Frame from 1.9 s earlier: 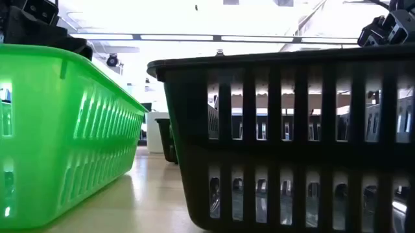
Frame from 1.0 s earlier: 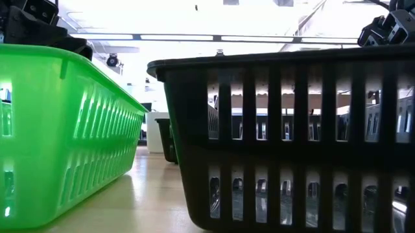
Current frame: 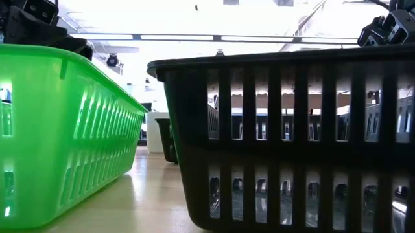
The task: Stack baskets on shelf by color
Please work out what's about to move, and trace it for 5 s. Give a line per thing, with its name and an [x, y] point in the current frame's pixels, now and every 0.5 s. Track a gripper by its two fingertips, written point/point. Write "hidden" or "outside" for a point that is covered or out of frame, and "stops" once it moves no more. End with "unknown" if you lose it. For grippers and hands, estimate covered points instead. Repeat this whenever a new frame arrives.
robot's left gripper: [84, 42]/[67, 34] [84, 42]/[67, 34] [84, 42]/[67, 34] [84, 42]/[67, 34] [84, 42]/[68, 34] [84, 42]/[68, 34] [84, 42]/[68, 34] [84, 41]/[68, 33] [83, 44]/[69, 30] [94, 51]/[84, 36] [100, 56]/[93, 42]
robot's right gripper: [331, 70]/[328, 79] [331, 70]/[328, 79] [331, 70]/[328, 79] [331, 69]/[329, 80] [328, 34]/[325, 48] outside/[313, 3] outside outside outside outside outside

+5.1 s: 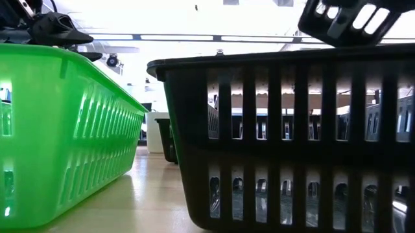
black slotted basket: [292, 139] [292, 139] [292, 139] [298, 138] [314, 135] [314, 92] [313, 57] [297, 21] [284, 4] [298, 6] [314, 30]
robot's left gripper: [101, 56]/[93, 42] [101, 56]/[93, 42] [100, 56]/[93, 42] [100, 61]/[93, 48] [100, 63]/[94, 50] [101, 64]/[95, 51] [102, 64]/[96, 51] [102, 64]/[96, 52] [102, 65]/[97, 52] [103, 65]/[97, 52] [105, 67]/[101, 55]
robot's right gripper: outside outside outside outside/[391, 57] outside/[404, 144] outside outside outside outside outside [332, 23]/[332, 23]

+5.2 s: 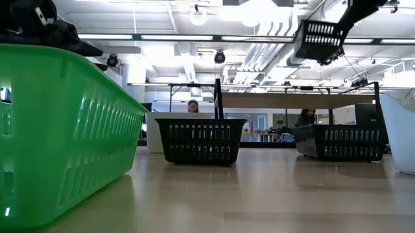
black slotted basket: [320, 41] [330, 66] [331, 81] [330, 81] stops
robot's left gripper: [106, 68]/[102, 56] [107, 69]/[103, 56] [107, 69]/[103, 56] [107, 69]/[103, 56] [107, 69]/[104, 57] [107, 69]/[104, 57] [107, 69]/[104, 57] [108, 69]/[105, 57] [108, 69]/[105, 57] [111, 65]/[109, 52] [111, 64]/[109, 49]
robot's right gripper: [336, 34]/[336, 34] [352, 67]/[352, 67] [354, 78]/[354, 78] [348, 77]/[348, 77] [349, 79]/[349, 79] [349, 82]/[349, 82] [351, 82]/[349, 81] [351, 80]/[348, 78] [349, 68]/[347, 66] [338, 62]/[338, 63] [307, 29]/[309, 34]

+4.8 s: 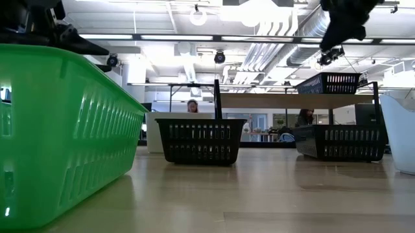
robot's left gripper: [111, 69]/[109, 55] [111, 25]/[107, 11] outside [97, 33]/[90, 27] [86, 68]/[78, 67] [86, 91]/[78, 91] [77, 107]/[68, 107] [64, 115]/[53, 114] [63, 127]/[52, 127] [58, 133]/[52, 132] [58, 128]/[58, 128]
robot's right gripper: [319, 47]/[321, 50] [293, 7]/[295, 12] [280, 6]/[282, 11] [274, 11]/[276, 17] [275, 6]/[277, 12] [277, 2]/[277, 9] stops

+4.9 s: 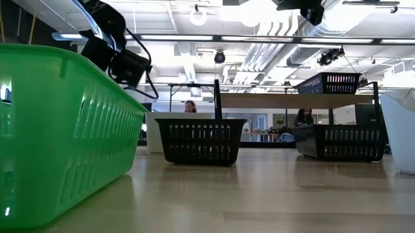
white plastic bin with handles: hidden hidden [119, 61] [151, 21] [182, 12] [194, 26] [196, 31] [196, 33] [197, 34] stops
robot's left gripper: [56, 131]/[56, 131] [70, 110]/[70, 110] [114, 59]/[114, 59] [149, 21]/[149, 21] [184, 17]/[184, 17] [182, 40]/[182, 40] [170, 48]/[170, 48] [166, 45]/[166, 45] [158, 43]/[158, 43] [147, 42]/[147, 42] [150, 41]/[150, 41]
robot's right gripper: outside/[278, 7] [274, 3]/[275, 10] [272, 9]/[274, 15] [267, 3]/[270, 8] outside outside outside outside outside outside outside

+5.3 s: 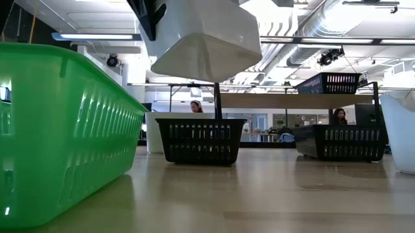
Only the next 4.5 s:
white plastic bin with handles: [202, 36] [206, 34] [214, 37] [223, 41] [235, 37] [251, 24] [259, 25] [258, 46] [254, 66] [253, 71]
robot's left gripper: [153, 41]/[153, 41] [157, 42]/[157, 42] [160, 42]/[160, 42] [172, 41]/[160, 42] [171, 29]/[159, 31] [162, 7]/[152, 8] outside outside [146, 3]/[145, 3] [145, 4]/[145, 4]
robot's right gripper: outside [249, 11]/[239, 16] [243, 19]/[243, 19] [245, 26]/[245, 26] [253, 17]/[253, 17] [251, 0]/[251, 0] [247, 5]/[247, 5] [235, 39]/[235, 39] [230, 60]/[230, 60] [229, 67]/[229, 67]

